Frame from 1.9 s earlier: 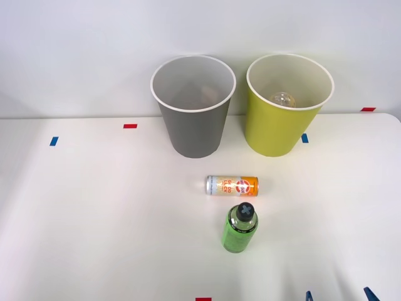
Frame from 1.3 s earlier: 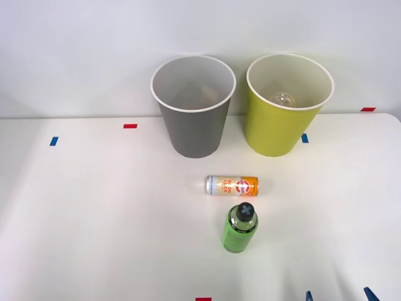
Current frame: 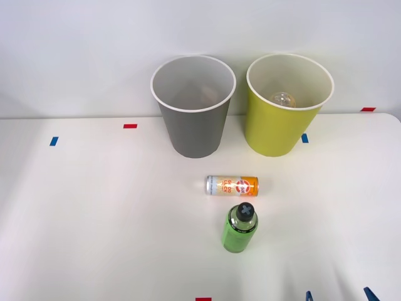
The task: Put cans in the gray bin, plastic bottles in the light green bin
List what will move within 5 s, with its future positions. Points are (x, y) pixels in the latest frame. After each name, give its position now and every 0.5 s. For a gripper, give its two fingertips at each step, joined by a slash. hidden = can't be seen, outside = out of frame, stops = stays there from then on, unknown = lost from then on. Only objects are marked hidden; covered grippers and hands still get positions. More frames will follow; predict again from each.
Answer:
robot's right gripper: (311, 295)/(365, 292) (308, 296)/(360, 292) outside/(352, 287) outside/(327, 274) (269, 283)/(306, 251) (248, 255)/(283, 224) (231, 243)/(263, 212) (219, 234)/(251, 203) (214, 234)/(245, 202) (215, 231)/(239, 205) (224, 216)/(230, 210)

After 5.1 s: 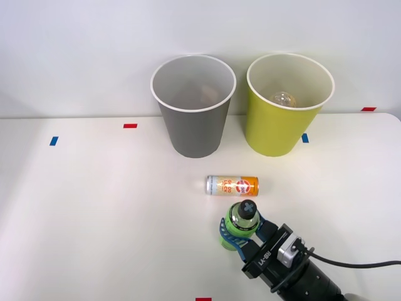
green plastic bottle with black cap: (239, 226) (238, 208) (233, 168) (236, 94) (255, 53) (276, 24) (282, 29) (276, 62) (270, 94) hidden hidden
clear plastic bottle with yellow label: (279, 114) (279, 114) (279, 114) (279, 114) hidden (279, 114) (279, 114) (279, 114) (280, 114) (285, 111) (293, 106)
robot's right gripper: (225, 214)/(231, 208) (222, 196)/(229, 190) (216, 157)/(223, 151) (220, 74)/(228, 71) (242, 28)/(250, 26) outside outside (293, 1)/(301, 1) (276, 4)/(313, 1) (275, 22)/(317, 12) (302, 78)/(343, 68)

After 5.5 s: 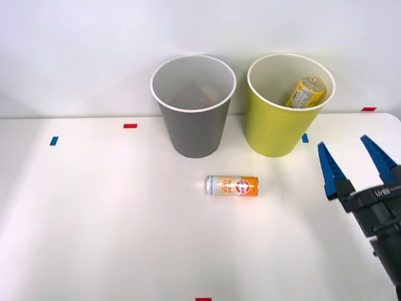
robot's right gripper: (324, 147)/(363, 141) (329, 189)/(369, 188) (327, 201)/(370, 201) (316, 195)/(361, 198) (310, 238)/(360, 234) (311, 278)/(366, 273) outside/(360, 294) outside/(360, 298) stops

